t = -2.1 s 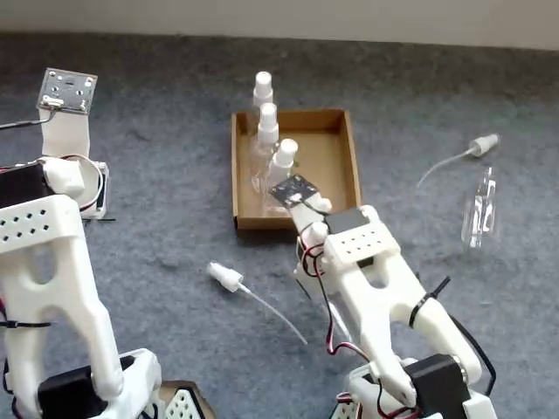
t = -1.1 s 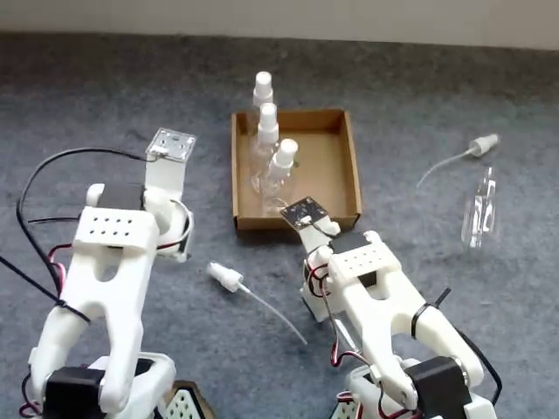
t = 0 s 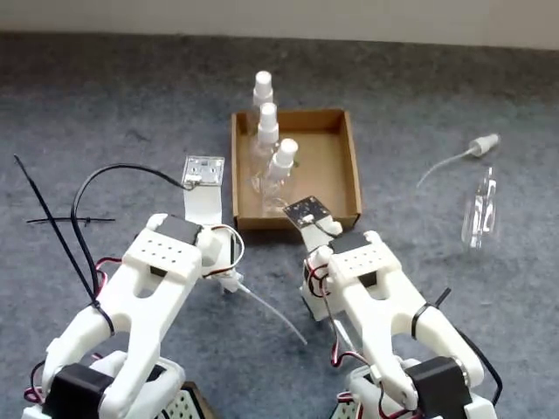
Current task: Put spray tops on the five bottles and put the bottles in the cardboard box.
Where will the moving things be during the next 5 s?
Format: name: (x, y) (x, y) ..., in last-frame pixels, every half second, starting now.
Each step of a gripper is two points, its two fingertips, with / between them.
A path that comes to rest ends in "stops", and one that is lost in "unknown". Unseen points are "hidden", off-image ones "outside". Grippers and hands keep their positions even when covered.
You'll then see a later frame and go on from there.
white spray top with tube: (243, 290) (243, 292) (242, 296) (220, 290) (179, 277) (165, 268) (170, 255) (171, 254) (169, 253) (169, 235) (177, 153)
clear plastic bottle: (344, 322) (344, 322) (344, 322) (344, 322) (342, 321) (336, 313) (331, 297) (328, 281) (327, 270) (326, 263) (322, 251)
left gripper: (207, 278)/(235, 276) (208, 283)/(236, 280) (216, 289)/(246, 288) (204, 282)/(231, 283) (172, 263)/(190, 267) (162, 249)/(179, 256) (167, 234)/(186, 241) (166, 236)/(185, 243) (165, 236)/(183, 244) (165, 217)/(184, 226) (170, 133)/(194, 144)
right gripper: (316, 316)/(355, 299) (316, 316)/(355, 299) (316, 316)/(355, 299) (316, 316)/(355, 299) (314, 316)/(352, 299) (309, 306)/(346, 289) (303, 288)/(341, 272) (302, 281)/(339, 264) (302, 272)/(339, 255) (302, 262)/(340, 245) (302, 251)/(340, 236)

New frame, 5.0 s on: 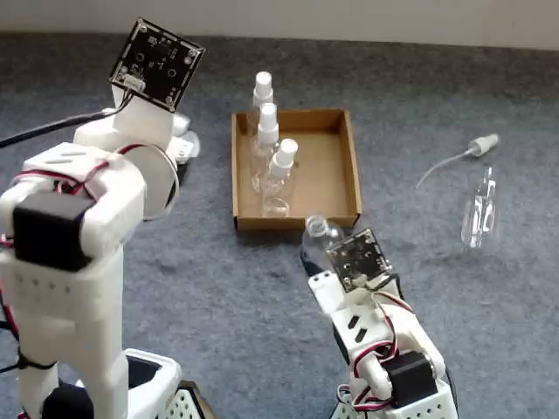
white spray top with tube: (177, 153) (258, 134) (339, 115) (353, 116) (348, 105) (353, 106) (346, 123) (328, 149) (314, 181) (328, 180) (349, 169)
clear plastic bottle: (322, 251) (315, 244) (307, 237) (308, 237) (308, 237) (308, 237) (312, 234) (317, 230) (318, 230) (330, 219) (345, 205)
left gripper: (170, 133)/(194, 144) (255, 104)/(290, 122) (341, 75)/(385, 100) (357, 77)/(397, 100) (350, 66)/(387, 86) (355, 67)/(394, 87) (346, 87)/(383, 107) (326, 118)/(358, 136) (310, 154)/(340, 171) (279, 147)/(310, 165) (242, 130)/(277, 146)
right gripper: (302, 251)/(340, 236) (287, 249)/(331, 227) (273, 247)/(321, 217) (271, 245)/(321, 217) (268, 244)/(317, 211) (267, 243)/(319, 213) (275, 240)/(325, 211) (287, 235)/(334, 205) (290, 235)/(335, 204) (303, 218)/(351, 196) (318, 197)/(371, 185)

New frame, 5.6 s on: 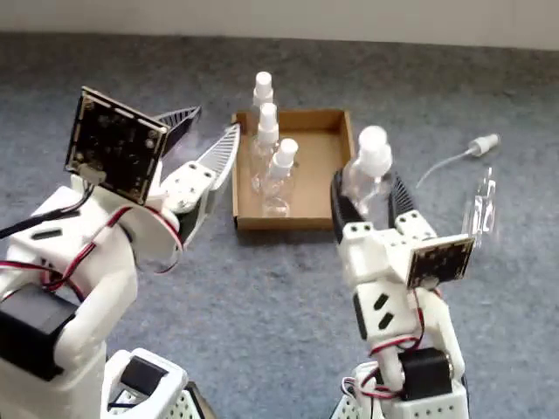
white spray top with tube: (373, 157) (355, 109) (340, 72) (333, 80) (329, 84) (331, 84) (331, 87) (329, 91) (328, 94) (328, 94) (332, 93)
clear plastic bottle: (363, 189) (349, 142) (336, 106) (330, 111) (327, 114) (329, 114) (329, 116) (329, 120) stops
left gripper: (199, 108)/(238, 125) (172, 149)/(207, 158) (150, 181)/(184, 185) stops
right gripper: (337, 171)/(396, 173) (325, 129)/(376, 130) (315, 96)/(359, 97) (310, 98)/(351, 100) (307, 99)/(348, 101) (309, 99)/(349, 99) (309, 101)/(352, 100) (308, 105)/(355, 103) (307, 109)/(356, 106) (306, 112)/(360, 110) (308, 108)/(372, 111)

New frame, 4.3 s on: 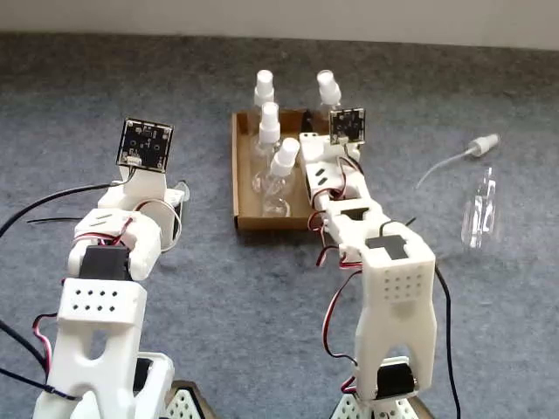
right gripper: (307, 111)/(355, 108) (305, 113)/(368, 113) (314, 102)/(378, 108) (314, 91)/(378, 98) (313, 83)/(378, 89) (316, 50)/(383, 58) (320, 0)/(395, 5) (429, 62)/(491, 73) (452, 145)/(495, 155) (445, 149)/(486, 162) (451, 147)/(487, 161)

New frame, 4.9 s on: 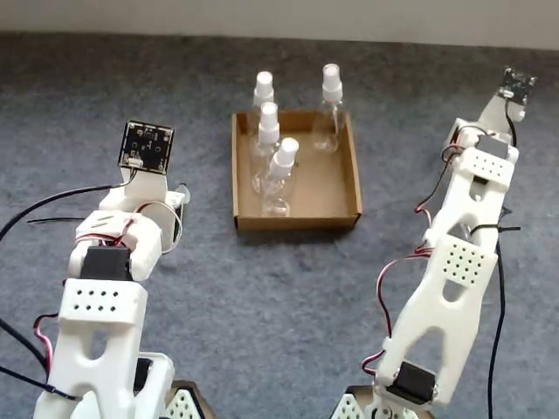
white spray top with tube: hidden (467, 146) hidden hidden hidden hidden hidden hidden (307, 325) (246, 301) (245, 312)
clear plastic bottle: hidden (466, 210) (472, 208) (473, 208) (477, 212) stops
left gripper: (151, 182)/(185, 186) (151, 182)/(185, 186) (152, 184)/(186, 187) (155, 186)/(189, 189) (155, 188)/(190, 191) (155, 188)/(190, 191) (155, 187)/(190, 190) (155, 187)/(190, 189) (155, 187)/(190, 189) (152, 187)/(186, 189) (126, 182)/(160, 183)
right gripper: (449, 152)/(486, 166) (461, 127)/(494, 140) (460, 122)/(493, 135) (445, 145)/(477, 157) (445, 157)/(467, 165) (465, 150)/(484, 158) (426, 177)/(446, 180) (377, 219)/(398, 215) (290, 319)/(307, 306) (227, 295)/(244, 280) (229, 305)/(246, 288)

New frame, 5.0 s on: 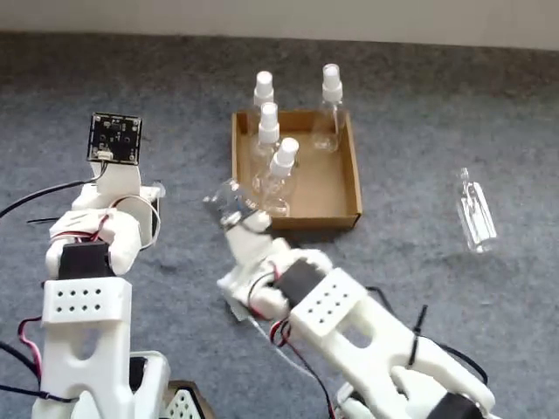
white spray top with tube: (245, 312) (248, 315) (251, 319) (254, 323) (252, 322) (250, 322) (239, 317) (192, 293) (165, 279) (159, 271) (163, 265)
clear plastic bottle: (476, 213) (475, 214) (473, 214) (472, 215) (470, 215) (468, 215) (468, 215) (473, 216) (485, 220) (491, 222) (481, 219)
left gripper: (126, 182)/(160, 183) (151, 214)/(183, 218) (177, 246)/(206, 253) (203, 278)/(230, 288) (213, 289)/(242, 300) (224, 301)/(254, 312) (224, 305)/(254, 315) (181, 275)/(202, 283) (157, 258)/(175, 266) (152, 252)/(171, 259) (157, 246)/(177, 251)
right gripper: (229, 305)/(246, 288) (299, 272)/(325, 257) (369, 240)/(404, 226) (438, 208)/(483, 196) (438, 206)/(482, 194) (437, 204)/(481, 193) (437, 203)/(481, 193) (446, 208)/(485, 196) (459, 213)/(497, 201) (466, 215)/(504, 203) (456, 211)/(494, 200)

